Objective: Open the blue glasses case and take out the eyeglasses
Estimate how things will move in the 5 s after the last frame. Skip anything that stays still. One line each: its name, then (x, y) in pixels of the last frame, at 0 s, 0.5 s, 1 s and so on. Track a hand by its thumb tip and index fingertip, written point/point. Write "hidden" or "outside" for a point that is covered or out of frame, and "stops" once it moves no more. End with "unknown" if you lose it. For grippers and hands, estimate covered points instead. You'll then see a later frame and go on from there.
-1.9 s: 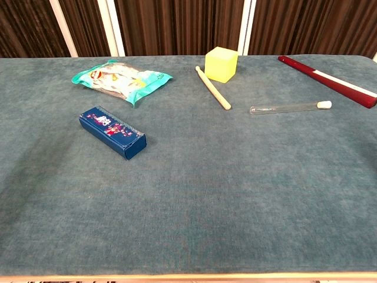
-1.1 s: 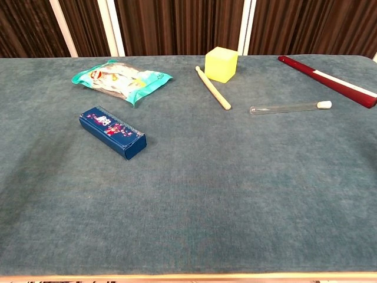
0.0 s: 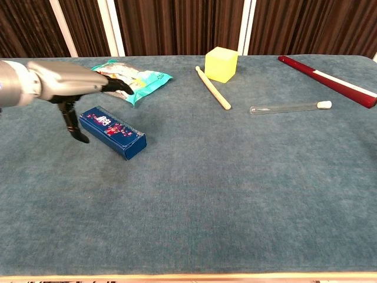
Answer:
blue glasses case: (112, 132) (112, 132) (104, 135) (99, 137) stops
five-fingered robot hand: (88, 141)/(133, 93) (95, 159)/(137, 114) (74, 161)/(116, 115) (67, 153)/(104, 106) (78, 150)/(110, 101) (71, 144)/(97, 95) (64, 145)/(91, 95) (71, 144)/(96, 101) (75, 141)/(98, 102) stops

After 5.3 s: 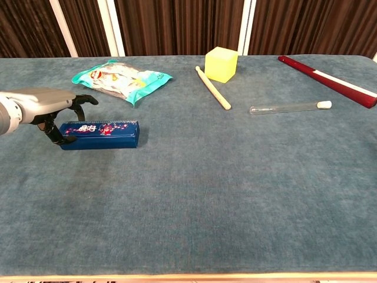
blue glasses case: (99, 135) (101, 129) (107, 128) (108, 127) (109, 123) (110, 122) (110, 122) (107, 124) (94, 137) (106, 163) (108, 168)
five-fingered robot hand: (76, 139)/(97, 103) (80, 130)/(99, 96) (87, 126)/(105, 98) (86, 116)/(103, 93) (84, 107)/(98, 82) (77, 102)/(93, 66) (54, 136)/(79, 103) (55, 159)/(78, 130) (53, 180)/(77, 152) (108, 187)/(136, 158) (117, 159)/(142, 125)

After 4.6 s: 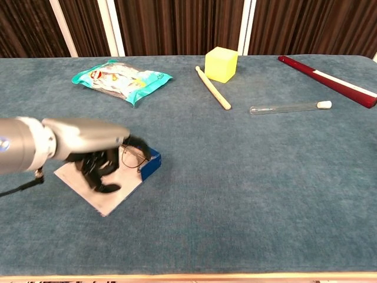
wire-rimmed eyeglasses: (122, 151) (122, 151) (122, 151) (115, 151) (110, 152) stops
five-fingered robot hand: (120, 187)/(149, 158) (116, 152)/(140, 117) (106, 146)/(124, 117) (81, 158)/(98, 133) (77, 149)/(90, 129) (95, 138)/(103, 125) (105, 142)/(108, 133) (106, 145)/(108, 136) (108, 145)/(110, 137) stops

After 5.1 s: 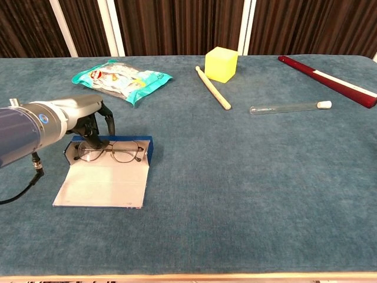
blue glasses case: (105, 172) (97, 139) (65, 135) (58, 140) stops
wire-rimmed eyeglasses: (108, 152) (99, 116) (60, 136) (45, 160) (43, 165) (43, 165) (43, 165) (43, 165) (40, 165) (62, 146) (133, 150)
five-fingered robot hand: (110, 142)/(112, 136) (99, 107)/(103, 100) (66, 107)/(70, 99) (58, 119)/(61, 102) (58, 123)/(61, 104) (46, 153)/(50, 140) (41, 160)/(44, 151) (40, 163)/(42, 157) (41, 160)/(42, 157) (61, 143)/(64, 143) (130, 146)/(132, 144)

